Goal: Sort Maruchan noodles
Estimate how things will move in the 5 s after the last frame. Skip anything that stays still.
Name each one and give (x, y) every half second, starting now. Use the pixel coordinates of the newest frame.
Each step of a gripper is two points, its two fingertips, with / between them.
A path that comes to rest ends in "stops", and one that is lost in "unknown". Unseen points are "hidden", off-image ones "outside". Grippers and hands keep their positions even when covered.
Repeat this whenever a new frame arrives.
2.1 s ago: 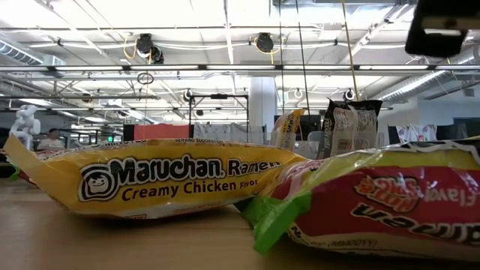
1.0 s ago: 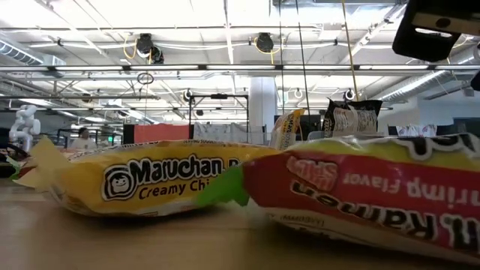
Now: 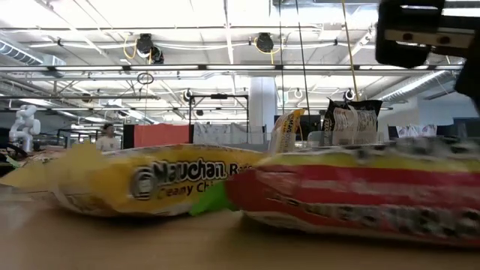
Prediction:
red and green shrimp ramen packet: (364, 194) (353, 138) (340, 91) (315, 78) (290, 64) (265, 44) (259, 44) (256, 47) (255, 51) (253, 55) (244, 70)
yellow creamy chicken ramen packet: (140, 180) (132, 182) (126, 183) stops
robot's left gripper: outside outside outside outside outside outside outside (153, 10)/(152, 8) (161, 5)/(161, 3) (161, 5)/(161, 3) (170, 20)/(170, 19)
robot's right gripper: outside (424, 77)/(424, 77) outside (326, 5)/(326, 5) (292, 7)/(292, 7) outside (264, 2)/(264, 2) (265, 20)/(265, 20) (266, 24)/(266, 24) (262, 27)/(262, 27) (243, 44)/(243, 44)

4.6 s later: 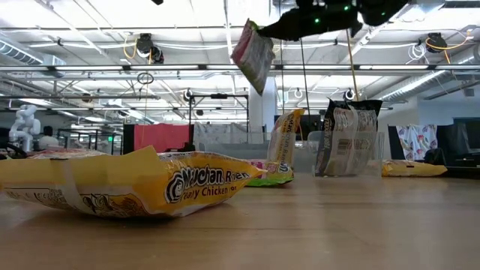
red and green shrimp ramen packet: (253, 56) (242, 74) (236, 90) (241, 114) (235, 147) stops
robot's left gripper: (162, 6)/(162, 4) (171, 24)/(172, 23) (173, 36)/(174, 35) (173, 37)/(174, 36) (173, 37)/(174, 36) (173, 37)/(174, 36) (174, 37)/(174, 37) (184, 50)/(185, 50) (195, 86)/(195, 87) (203, 89)/(202, 90) (222, 114)/(220, 115)
robot's right gripper: (259, 32)/(259, 32) (240, 50)/(240, 50) (242, 67)/(242, 67) (246, 70)/(246, 70) (252, 75)/(252, 75) (251, 77)/(251, 77) (261, 61)/(261, 61) outside outside outside outside

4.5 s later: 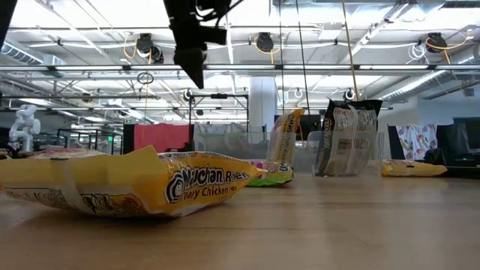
robot's left gripper: (203, 89)/(202, 90) (222, 114)/(220, 115) (226, 131)/(224, 133) (225, 132)/(223, 134) (226, 133)/(224, 134) (224, 133)/(223, 135) (225, 134)/(225, 136) (223, 133)/(223, 135) (222, 135)/(221, 137) (213, 149)/(212, 151) (214, 148)/(214, 149)

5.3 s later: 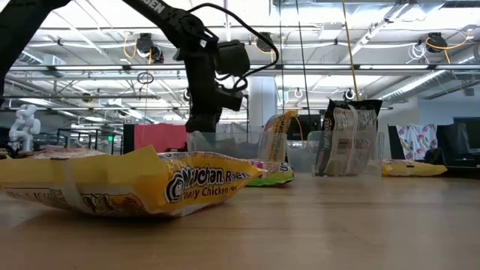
red and green shrimp ramen packet: (223, 150) (221, 140) (227, 136) (223, 136) (209, 139) (205, 141) (202, 143) (204, 143) (203, 145) stops
robot's left gripper: (213, 143)/(213, 143) (220, 121)/(220, 121) (227, 116)/(227, 116) (220, 114)/(220, 114) (199, 122)/(199, 122) (196, 123)/(196, 123) (200, 123)/(200, 123) (203, 121)/(203, 121) (202, 123)/(206, 123) (203, 115)/(207, 115) (202, 66)/(206, 65)

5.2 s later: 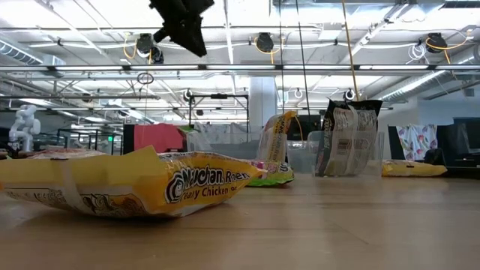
robot's left gripper: (203, 57)/(206, 56) (202, 48)/(204, 46) (203, 43)/(204, 40) (203, 38)/(204, 36) (202, 30)/(202, 26) stops
robot's right gripper: outside (395, 19)/(395, 19) (475, 7)/(471, 10) outside outside outside outside outside outside outside (455, 55)/(455, 55)

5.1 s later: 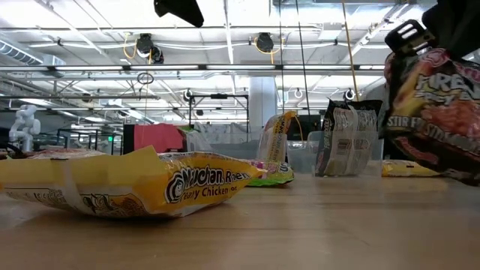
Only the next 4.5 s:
black Fire Noodle packet: (453, 118) (395, 110) (373, 128) (356, 143) (356, 143) (356, 143) (356, 143) (354, 143) (354, 140) (355, 135)
robot's right gripper: (448, 52)/(448, 52) (386, 46)/(386, 46) (359, 12)/(359, 12) outside (387, 51)/(382, 53) (422, 85)/(407, 85) (411, 107)/(398, 105) (407, 130)/(395, 127) (397, 129)/(397, 129) (391, 107)/(391, 107)

